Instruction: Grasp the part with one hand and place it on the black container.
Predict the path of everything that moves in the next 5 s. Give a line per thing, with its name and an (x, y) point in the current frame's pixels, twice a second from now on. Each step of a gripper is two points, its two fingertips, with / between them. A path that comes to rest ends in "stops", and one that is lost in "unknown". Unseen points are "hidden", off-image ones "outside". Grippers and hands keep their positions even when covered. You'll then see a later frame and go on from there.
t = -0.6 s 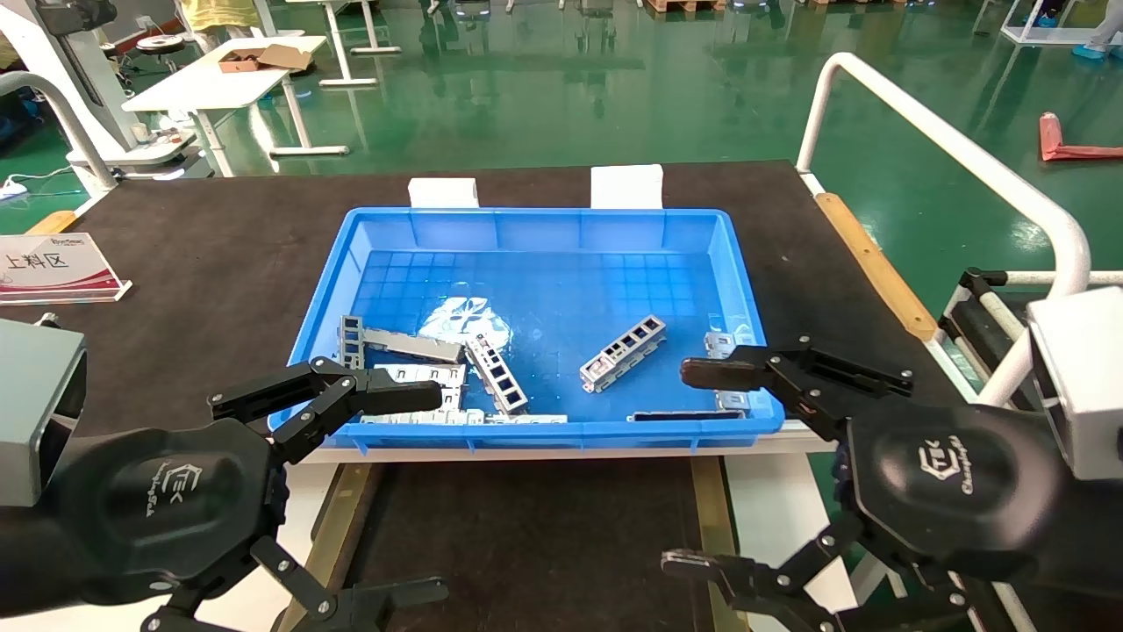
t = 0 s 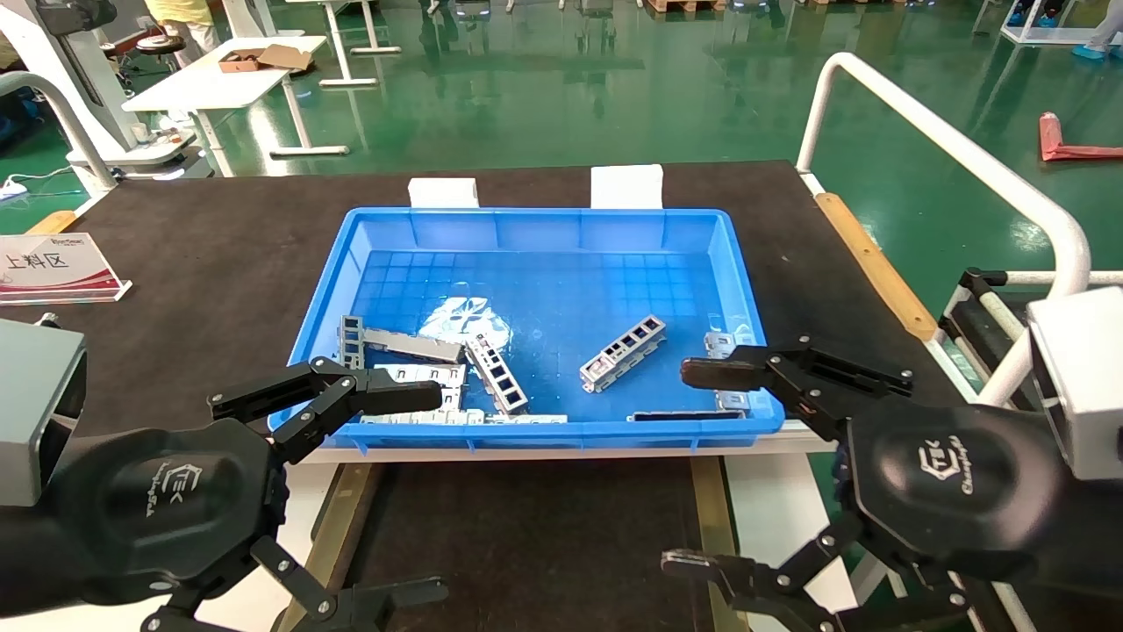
robot's left gripper: (375, 566)/(385, 404) (375, 566)/(385, 404) (375, 566)/(385, 404) (407, 560)/(412, 405) (524, 444)/(509, 332) (612, 363)/(585, 287) (634, 369)/(604, 305) (628, 374)/(595, 317) (622, 378)/(588, 324) (604, 374)/(573, 329) (597, 372)/(578, 346)
robot's right gripper: (688, 535)/(698, 389) (688, 535)/(698, 389) (688, 535)/(698, 389) (689, 535)/(698, 389) (689, 535)/(698, 389) (689, 535)/(698, 389) (689, 535)/(698, 389) (689, 535)/(698, 389) (688, 534)/(697, 390) (680, 521)/(689, 397) (666, 488)/(673, 420)

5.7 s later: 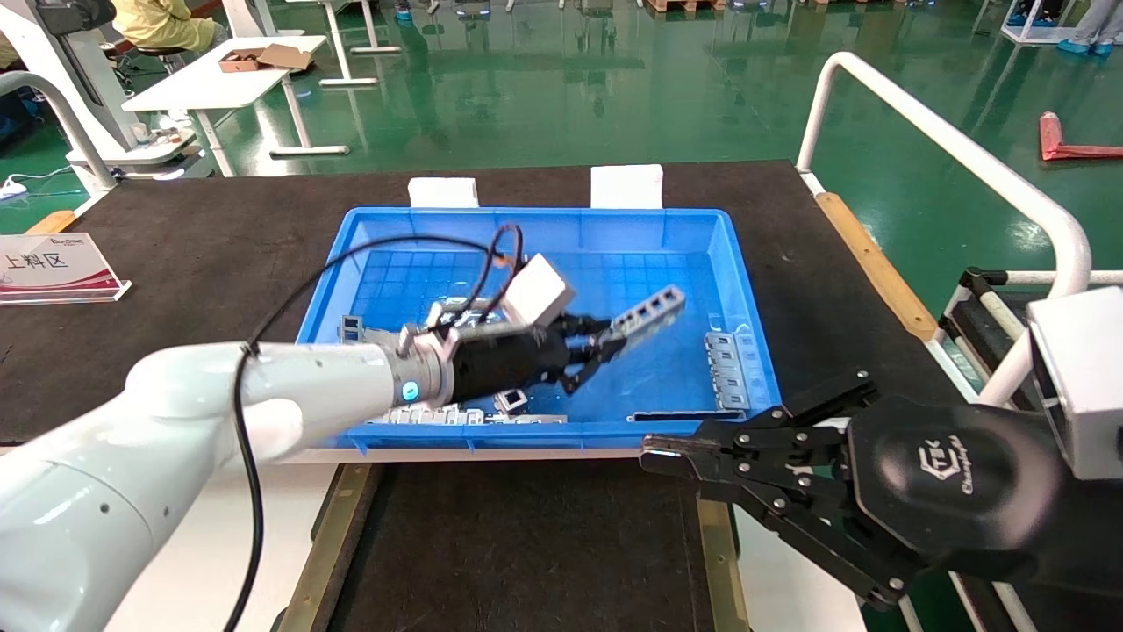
grey metal part with square holes: (637, 323) (695, 276) (671, 421) (648, 567) (610, 607) (585, 571) (567, 535) (556, 524) stops
robot's left gripper: (605, 341)/(597, 331) (633, 302)/(625, 290) (635, 441)/(631, 422) (575, 630)/(572, 608) outside/(550, 630) (553, 603)/(544, 594) (546, 559)/(535, 555) (530, 544)/(520, 544) (534, 551)/(524, 552) (544, 550)/(529, 550) (569, 582)/(539, 562)
robot's right gripper: (663, 457)/(664, 447) (663, 455)/(664, 448) (663, 455)/(664, 448) (663, 455)/(664, 448) (663, 455)/(664, 448) (663, 455)/(664, 448) (663, 455)/(664, 448) (663, 455)/(664, 448) (663, 455)/(664, 448) (663, 463)/(665, 441) (667, 490)/(674, 418)

